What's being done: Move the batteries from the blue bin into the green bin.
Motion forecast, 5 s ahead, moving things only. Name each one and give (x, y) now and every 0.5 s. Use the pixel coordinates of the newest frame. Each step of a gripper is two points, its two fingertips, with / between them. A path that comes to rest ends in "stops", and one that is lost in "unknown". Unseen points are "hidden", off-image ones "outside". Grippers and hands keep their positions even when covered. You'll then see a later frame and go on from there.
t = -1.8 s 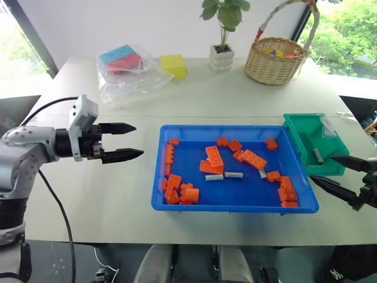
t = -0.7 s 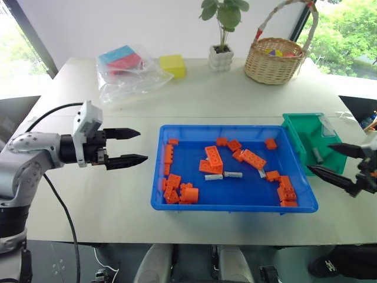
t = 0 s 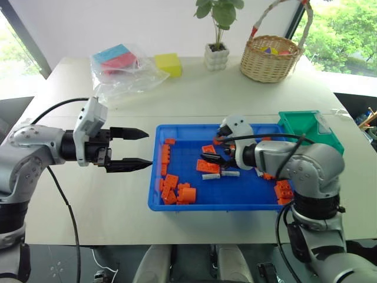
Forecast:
long orange brick: (211, 155) (208, 153) (206, 152) (187, 151) (176, 151) stops
left gripper: (150, 136)/(153, 163) (153, 134)/(156, 162) (156, 133)/(159, 161) (157, 131)/(161, 158) (159, 130)/(163, 157) (160, 129)/(165, 157) (163, 129)/(166, 157) (161, 127)/(166, 155) (161, 124)/(165, 152) stops
right gripper: (216, 138)/(200, 155) (209, 139)/(200, 154) (203, 140)/(199, 153) (181, 140)/(181, 152) (188, 136)/(185, 156) (202, 149)/(199, 170) (205, 175)/(204, 189) (204, 173)/(204, 190) (204, 170)/(204, 190) (204, 168)/(204, 188) (206, 165)/(203, 187)

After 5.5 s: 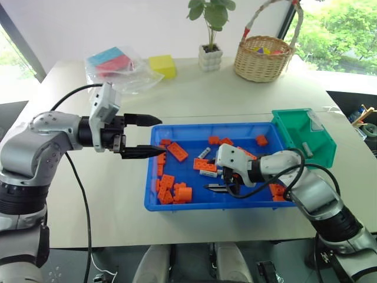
gray battery: (208, 173) (208, 174) (206, 179) (245, 141) (293, 124) (307, 136) (302, 143) (301, 146) hidden hidden hidden
left gripper: (163, 122)/(167, 151) (163, 127)/(165, 156) (163, 131)/(164, 160) (163, 132)/(164, 161) (163, 131)/(164, 160) (162, 129)/(164, 158) (161, 127)/(163, 157) (159, 126)/(162, 155) (159, 126)/(161, 155) (159, 127)/(161, 156) (156, 130)/(159, 159)
right gripper: (207, 162)/(203, 186) (210, 168)/(206, 190) (208, 177)/(206, 188) (248, 138)/(245, 144) (296, 121)/(292, 127) (313, 130)/(306, 136) (313, 115)/(298, 126) (259, 100)/(245, 123) (218, 124)/(211, 150) (215, 129)/(207, 154) (211, 132)/(207, 155)

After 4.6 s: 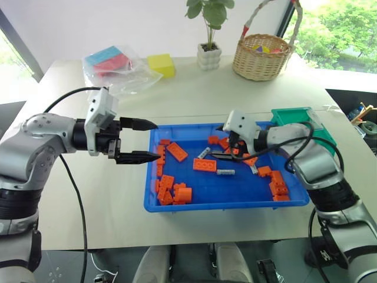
gray battery: hidden hidden hidden hidden hidden (302, 147) (293, 144) hidden hidden hidden hidden
gray battery: (204, 153) (203, 153) (203, 153) (202, 153) (235, 129) (297, 113) (312, 134) hidden hidden hidden hidden
gray battery: (226, 172) (225, 172) (224, 172) (223, 172) (226, 172) (227, 172) (225, 172) (226, 172) (226, 175) (237, 170) (295, 137)
left gripper: (158, 127)/(161, 156) (155, 130)/(159, 159) (152, 133)/(156, 163) (150, 136)/(154, 165) (151, 134)/(155, 164) (151, 133)/(155, 162) (158, 129)/(161, 156) (160, 129)/(163, 156) stops
right gripper: (216, 129)/(207, 153) (209, 133)/(207, 156) (203, 136)/(206, 159) (198, 145)/(204, 159) (233, 123)/(235, 133) (299, 110)/(296, 117) (311, 129)/(307, 136) (252, 142)/(244, 158) (235, 161)/(231, 172) (234, 165)/(233, 172) (293, 134)/(291, 140)

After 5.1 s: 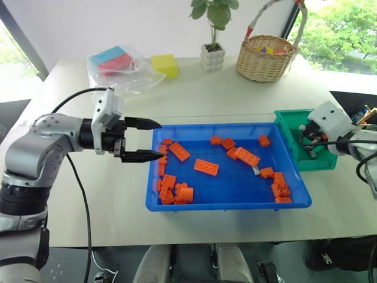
gray battery: (306, 131) hidden hidden (300, 148) hidden (299, 147) (300, 147) (300, 147) hidden hidden (299, 147)
gray battery: (255, 168) (255, 168) (256, 168) (256, 169) (255, 168) (255, 168) (258, 168) (261, 166) (259, 162) (254, 160) (248, 158)
long orange brick: (247, 157) (247, 157) (248, 157) (248, 157) (222, 144) (205, 148) (204, 150) stops
right gripper: (305, 127)/(302, 134) (294, 116)/(278, 133) (268, 133)/(250, 151) (252, 149)/(242, 160) (224, 138)/(216, 150) (238, 148)/(228, 161) (248, 156)/(239, 170) (254, 150)/(245, 164) (256, 150)/(251, 162) (253, 152)/(249, 163) (250, 154)/(247, 163)

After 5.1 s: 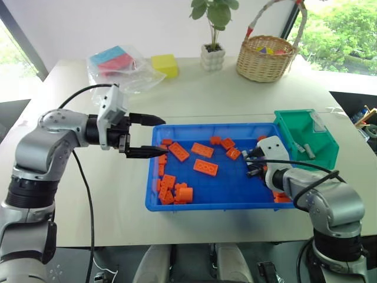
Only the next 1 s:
right gripper: (249, 154)/(247, 163) (274, 144)/(269, 154) (305, 132)/(296, 143)

